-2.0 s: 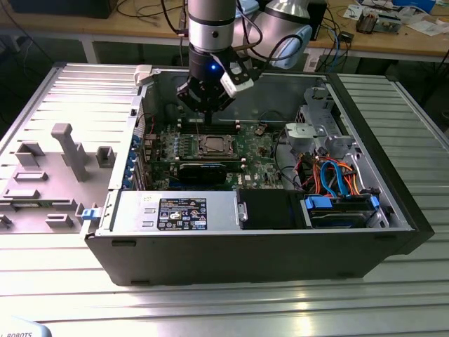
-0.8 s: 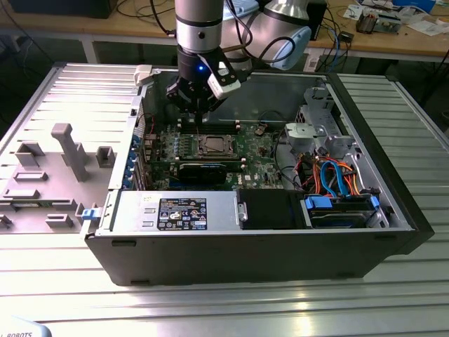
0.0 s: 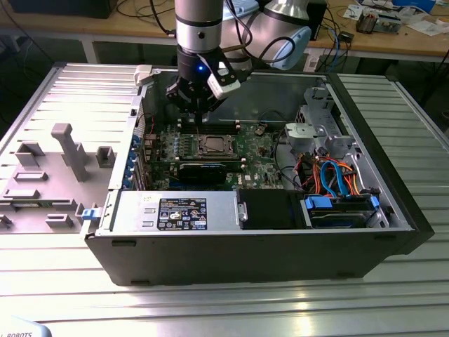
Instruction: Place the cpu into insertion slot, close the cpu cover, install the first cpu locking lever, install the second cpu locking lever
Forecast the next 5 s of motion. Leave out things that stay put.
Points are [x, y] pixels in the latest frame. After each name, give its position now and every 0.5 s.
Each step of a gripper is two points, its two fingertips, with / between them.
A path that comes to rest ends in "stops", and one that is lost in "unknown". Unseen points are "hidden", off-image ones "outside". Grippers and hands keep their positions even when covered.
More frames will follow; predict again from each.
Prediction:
gripper: [198, 125]/[198, 125] [198, 125]/[198, 125] [198, 125]/[197, 125] [197, 125]/[197, 125] [197, 125]/[197, 125] [197, 125]/[197, 125] [196, 125]/[195, 125] [191, 125]/[191, 125] [187, 122]/[187, 122] [187, 120]/[187, 120] [189, 118]/[189, 118]

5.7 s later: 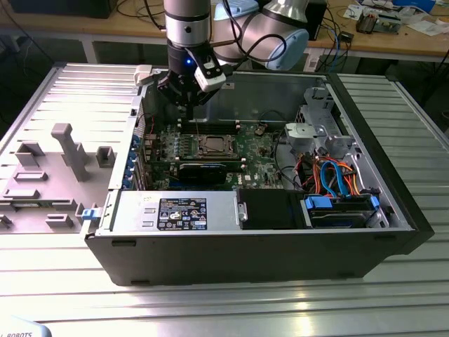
metal CPU locking lever: [197, 126] [197, 126] [197, 126] [198, 126] [198, 126] [198, 126] [198, 126] [198, 126] [205, 127] [210, 128] [210, 128]
gripper: [190, 118]/[189, 118] [190, 118]/[189, 118] [190, 118]/[190, 118] [192, 118]/[192, 118] [192, 118]/[192, 118] [193, 118]/[192, 118] [193, 118]/[192, 118] [194, 118]/[194, 118] [197, 118]/[197, 118] [201, 118]/[200, 118] [205, 119]/[204, 119]

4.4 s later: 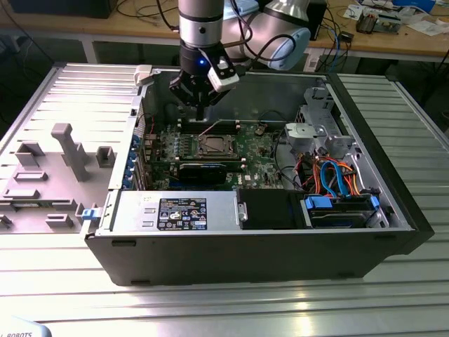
gripper: [200, 118]/[200, 118] [204, 119]/[204, 119] [205, 119]/[205, 119] [205, 119]/[205, 119] [205, 118]/[205, 118] [205, 116]/[205, 116] [205, 117]/[205, 117] [205, 117]/[205, 117] [207, 117]/[206, 117] [209, 120]/[209, 120] [211, 123]/[210, 123]

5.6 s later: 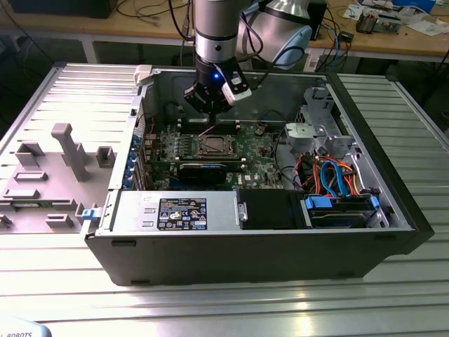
gripper: [212, 124]/[212, 124] [213, 124]/[213, 124] [215, 124]/[215, 124] [217, 125]/[216, 125] [219, 128]/[218, 128] [220, 129]/[219, 129] [220, 129]/[220, 129] stops

